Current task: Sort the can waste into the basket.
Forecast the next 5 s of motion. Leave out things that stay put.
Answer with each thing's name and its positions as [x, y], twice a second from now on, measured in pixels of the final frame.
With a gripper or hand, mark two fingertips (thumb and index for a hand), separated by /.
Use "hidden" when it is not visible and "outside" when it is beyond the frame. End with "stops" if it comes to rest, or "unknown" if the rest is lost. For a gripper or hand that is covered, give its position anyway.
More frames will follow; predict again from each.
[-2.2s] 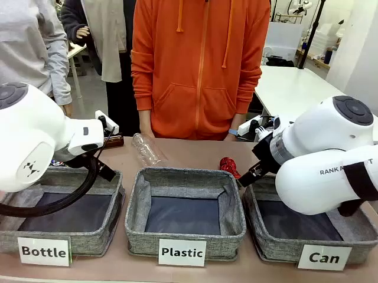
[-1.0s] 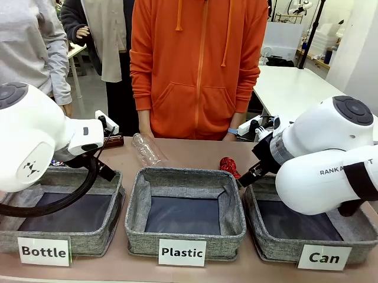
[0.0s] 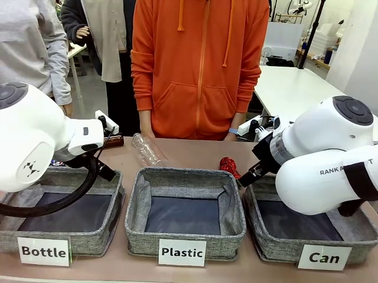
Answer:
brown glass bottle: [100, 141] [100, 141] [100, 141] [100, 141] [100, 141] [100, 141] [100, 139] [129, 125] [139, 122] [101, 157] [67, 198]
hand on the left: [155, 142]/[150, 153] [155, 142]/[150, 153] [154, 142]/[149, 153] [154, 141]/[149, 152] [158, 138]/[152, 147] [122, 133]/[98, 133] [110, 140]/[85, 136] [131, 119]/[117, 129] [132, 111]/[130, 128] [98, 147]/[90, 159] [84, 184]/[51, 196]
robot's left gripper: [111, 179]/[91, 165] [118, 171]/[97, 158] [56, 157]/[45, 147] outside outside outside outside outside outside outside outside
robot's right gripper: [260, 168]/[240, 182] [265, 162]/[244, 173] [320, 141]/[307, 133] outside outside outside outside [325, 128]/[305, 114] [276, 141]/[250, 140] [275, 140]/[249, 138] [259, 150]/[233, 148]

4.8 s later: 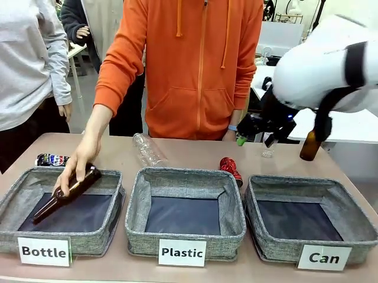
brown glass bottle: [70, 192] [63, 208] [63, 213] [66, 215] [69, 216] [71, 218] stops
crushed red can: [231, 172] [231, 172] [231, 172] [232, 172] [234, 172] [236, 172] [234, 155] [268, 158] [328, 178] [328, 198] [314, 217]
small plastic bottle with blue cap: [270, 137] [270, 137] [270, 137] [270, 137] [270, 137] [270, 137] [270, 137] [271, 138] [272, 138] [251, 140] [224, 142]
hand on the left: [80, 180]/[54, 193] [90, 190]/[46, 201] [117, 139]/[102, 149] [131, 119]/[131, 128] [133, 129]/[131, 139] [135, 139]/[131, 149] [138, 141]/[133, 151] [146, 141]/[141, 151] [156, 141]/[151, 150] stops
hand on the right: [222, 141]/[226, 152] [221, 139]/[225, 149] [217, 141]/[220, 151] [214, 141]/[217, 151] [212, 140]/[216, 151] [211, 140]/[215, 150] [215, 137]/[220, 147] [234, 136]/[243, 142] [262, 136]/[277, 137] [247, 135]/[261, 143] [223, 134]/[233, 153]
robot's right gripper: [264, 146]/[238, 144] [253, 156]/[227, 153] [246, 163]/[222, 162] [243, 170]/[220, 170] [237, 171]/[227, 171] [237, 171]/[225, 171] [233, 163]/[222, 163] [251, 141]/[240, 141] [323, 180]/[323, 187] [328, 178]/[339, 190] [324, 174]/[338, 192]

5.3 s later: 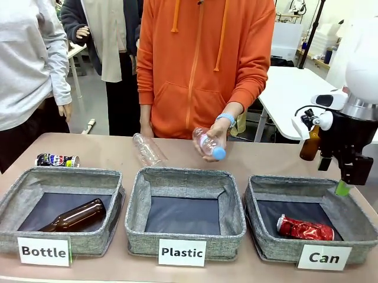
small plastic bottle with blue cap: [209, 144] [196, 175] [184, 206] [177, 217] [178, 209] [177, 211] [177, 214] [177, 217] stops
hand on the left: [152, 138]/[147, 148] [151, 138]/[146, 148] [150, 138]/[146, 148] [147, 139]/[143, 149] [137, 141]/[133, 151] [133, 142]/[128, 152] [138, 141]/[133, 150] [146, 138]/[141, 147] [152, 130]/[148, 138] [157, 131]/[153, 139] [164, 142]/[149, 156]
hand on the right: [209, 134]/[216, 159] [218, 133]/[216, 159] [228, 132]/[216, 159] [222, 123]/[209, 134] [213, 136]/[214, 144] [208, 141]/[212, 151] [211, 142]/[214, 152] [215, 143]/[218, 153] [219, 144]/[223, 154] stops
robot's left gripper: outside outside outside outside outside outside outside outside outside [40, 132]/[21, 132] [45, 129]/[24, 129]
robot's right gripper: [323, 171]/[339, 193] [316, 176]/[323, 192] [334, 166]/[349, 153] [347, 137]/[373, 101] [343, 132]/[370, 95] stops

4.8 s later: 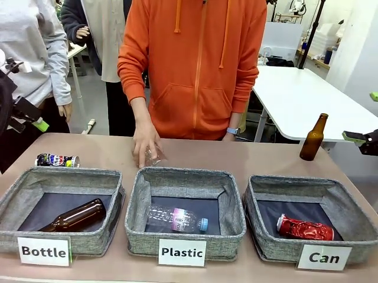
small plastic bottle with blue cap: [177, 219] [177, 219] [177, 219] [177, 222] [177, 227] stops
large clear plastic bottle: [150, 153] [154, 146] [187, 160] [188, 189] [183, 204] stops
black Pepsi can: [57, 161] [57, 161] [57, 161] [57, 161] [57, 161] [57, 161] [57, 161] [58, 161] [58, 162] [55, 153] [52, 145]
hand on the left: [162, 150]/[155, 159] [167, 131]/[140, 152] [193, 143]/[190, 162] [204, 177]/[220, 191] [189, 159]/[200, 168] [166, 132]/[169, 141] [146, 137]/[142, 146] [138, 138]/[134, 148] [131, 140]/[127, 149] [135, 139]/[130, 149] [138, 139]/[133, 148]
hand on the right: [221, 144]/[225, 154] [220, 144]/[224, 154] [220, 143]/[224, 153] [221, 141]/[224, 151] [220, 142]/[224, 151] [218, 142]/[221, 151] [213, 141]/[217, 150] [210, 140]/[214, 149] [206, 139]/[210, 148] [245, 139]/[251, 147] [284, 140]/[292, 146]
robot's left gripper: [44, 129]/[23, 129] [45, 129]/[24, 128] [36, 129]/[33, 113] [27, 138]/[44, 118] [28, 138]/[44, 118] [33, 160]/[52, 142] [40, 172]/[60, 156] [45, 172]/[63, 157] [55, 166]/[58, 164] [55, 166]/[58, 164] [56, 162]/[56, 162]

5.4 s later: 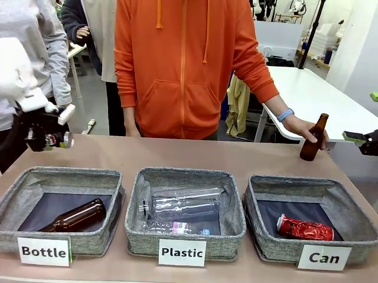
black Pepsi can: [50, 139] [32, 141] [15, 143] [38, 135] [72, 123] hidden hidden hidden [38, 117] [181, 124] [282, 179]
brown glass bottle: [314, 139] [263, 129] [212, 119] [187, 122] [132, 147] [82, 176] [73, 190] [65, 203] [61, 209] stops
hand on the left: [141, 139]/[136, 148] [157, 131]/[154, 138] [174, 123]/[171, 128] [188, 108]/[183, 128] [144, 139]/[128, 151] [105, 160]/[75, 168] [108, 150]/[80, 158] [110, 139]/[85, 147] [154, 115]/[151, 120] [139, 139]/[134, 147] [135, 139]/[130, 148]
hand on the right: [315, 141]/[325, 146] [264, 128]/[268, 138] [213, 116]/[211, 131] [201, 117]/[203, 133] [211, 131]/[213, 139] [223, 140]/[227, 148] [222, 140]/[226, 148] [221, 140]/[225, 148] [214, 141]/[219, 150] [206, 140]/[210, 149] [208, 140]/[212, 149]
robot's left gripper: [46, 152]/[46, 152] [17, 159]/[17, 159] [21, 164]/[21, 164] [38, 156]/[38, 156] [62, 143]/[62, 143] outside outside outside [57, 141]/[57, 141] [185, 146]/[185, 146] [278, 195]/[278, 195]
robot's right gripper: [345, 134]/[372, 97] [345, 134]/[372, 97] [345, 134]/[372, 97] [345, 134]/[372, 97] [349, 134]/[376, 97] [345, 135]/[372, 98] [345, 135]/[372, 98] [345, 135]/[372, 98] [345, 135]/[372, 98] outside outside

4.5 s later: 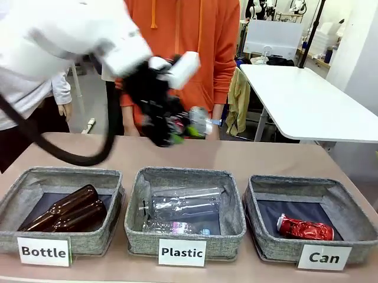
black Pepsi can: [181, 124] [282, 179] [295, 187] [308, 196] [307, 202] [297, 206] [291, 209] stops
hand on the left: [139, 139]/[134, 147] [135, 139]/[130, 148] [139, 139]/[134, 148] [144, 140]/[139, 149] [151, 140]/[146, 149] [159, 140]/[155, 150] [165, 141]/[160, 150] [161, 141]/[156, 151] [156, 141]/[151, 151] stops
hand on the right: [206, 140]/[210, 149] [208, 140]/[212, 149] [212, 141]/[216, 150] [216, 142]/[220, 152] outside outside outside [234, 147]/[236, 156] [229, 146]/[232, 156] stops
robot's left gripper: [185, 146]/[185, 146] [278, 195]/[278, 195] [308, 199]/[308, 199] [302, 204]/[309, 192] [300, 198]/[310, 180] [277, 178]/[287, 163] [210, 140]/[219, 125] [119, 132]/[129, 120] [28, 113]/[57, 122] [28, 96]/[53, 112] [27, 97]/[55, 112]
robot's right gripper: outside outside outside outside outside outside [368, 172]/[375, 141] [317, 165]/[320, 136] [279, 157]/[289, 129] [274, 152]/[286, 124] [274, 153]/[285, 126]

